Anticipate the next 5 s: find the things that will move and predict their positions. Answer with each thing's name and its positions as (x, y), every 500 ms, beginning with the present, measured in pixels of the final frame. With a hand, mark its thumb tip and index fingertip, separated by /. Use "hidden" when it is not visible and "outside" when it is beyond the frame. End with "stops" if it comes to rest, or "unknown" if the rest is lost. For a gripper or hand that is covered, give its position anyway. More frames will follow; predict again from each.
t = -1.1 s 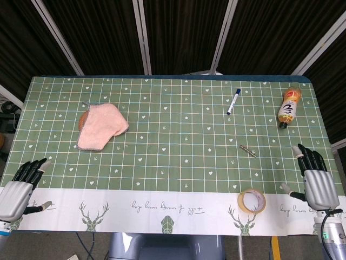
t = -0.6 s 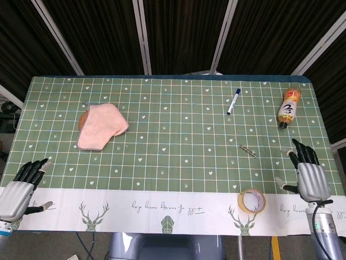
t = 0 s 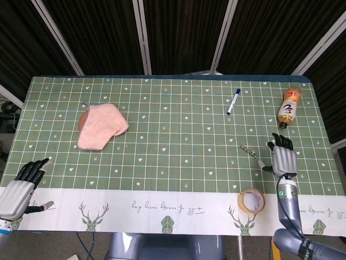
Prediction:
small metal drill bit: (248, 151) (248, 151) (248, 151) (248, 151) (246, 150) (245, 150) (245, 150) (245, 149) (245, 149) (244, 149) (242, 146)
right hand: (259, 161)/(267, 145) (256, 159)/(264, 144) (256, 159)/(264, 145) (257, 157)/(262, 147) (255, 155)/(263, 143) (252, 156)/(257, 146) (253, 155)/(257, 146) (254, 153)/(258, 145) (253, 153)/(256, 147) (251, 151)/(254, 148) (250, 148)/(252, 144)

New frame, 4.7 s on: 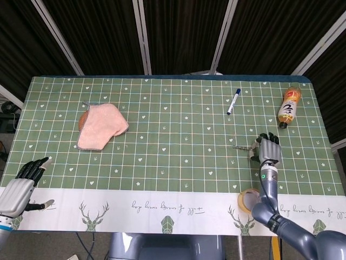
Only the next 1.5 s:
small metal drill bit: (242, 148) (241, 145) (242, 142) (241, 138)
right hand: (250, 151)/(252, 147) (249, 147)/(252, 142) (246, 141)/(249, 137) (244, 136)/(247, 132)

